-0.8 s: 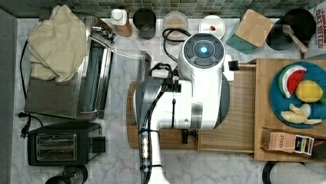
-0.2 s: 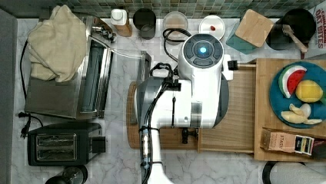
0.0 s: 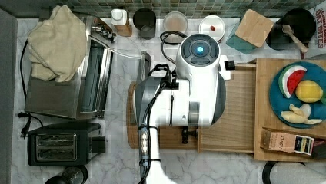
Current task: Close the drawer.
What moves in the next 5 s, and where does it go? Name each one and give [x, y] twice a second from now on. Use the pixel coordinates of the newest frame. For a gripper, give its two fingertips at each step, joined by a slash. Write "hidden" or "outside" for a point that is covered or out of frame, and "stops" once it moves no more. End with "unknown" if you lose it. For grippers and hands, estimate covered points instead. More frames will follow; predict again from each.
wooden drawer with black handle: [227, 107] [227, 107] [227, 107] [227, 107] [227, 107] [229, 107] [235, 107] [250, 108] [267, 108] [275, 108] [275, 108]
gripper: [192, 89]/[188, 86] [187, 90]/[183, 88] [176, 94]/[172, 92] [166, 94]/[162, 93] [169, 94]/[165, 93] [180, 102]/[176, 101] [188, 101]/[184, 100] [205, 98]/[201, 98] [231, 100]/[227, 99] [237, 99]/[233, 99] [237, 99]/[233, 99]

